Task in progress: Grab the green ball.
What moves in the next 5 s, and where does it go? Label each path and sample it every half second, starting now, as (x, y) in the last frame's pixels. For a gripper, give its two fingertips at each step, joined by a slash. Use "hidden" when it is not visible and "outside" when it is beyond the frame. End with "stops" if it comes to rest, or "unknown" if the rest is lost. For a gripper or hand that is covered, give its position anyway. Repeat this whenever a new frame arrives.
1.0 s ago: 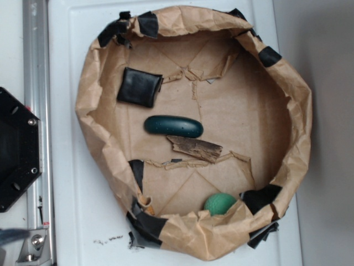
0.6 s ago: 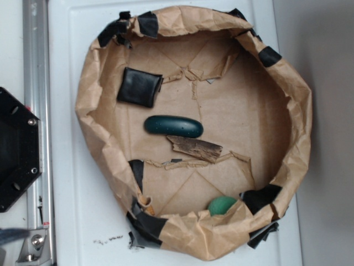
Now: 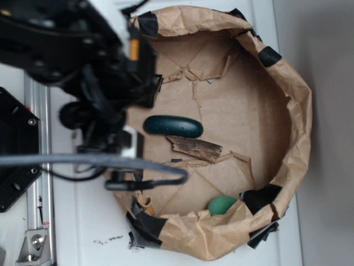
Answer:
green ball: (224, 213) (224, 213) (223, 217) (229, 220) (230, 219) (245, 190) (222, 178) (230, 171) hidden hidden hidden
black robot gripper: (91, 108)/(145, 108) (165, 117)/(220, 123) (191, 191)/(243, 197) (201, 205)/(248, 214) (207, 204)/(245, 215) (203, 141)/(251, 152) (180, 69)/(235, 66) (196, 109)/(247, 120) (207, 140)/(250, 148) (214, 160)/(250, 162) (207, 141)/(243, 139)

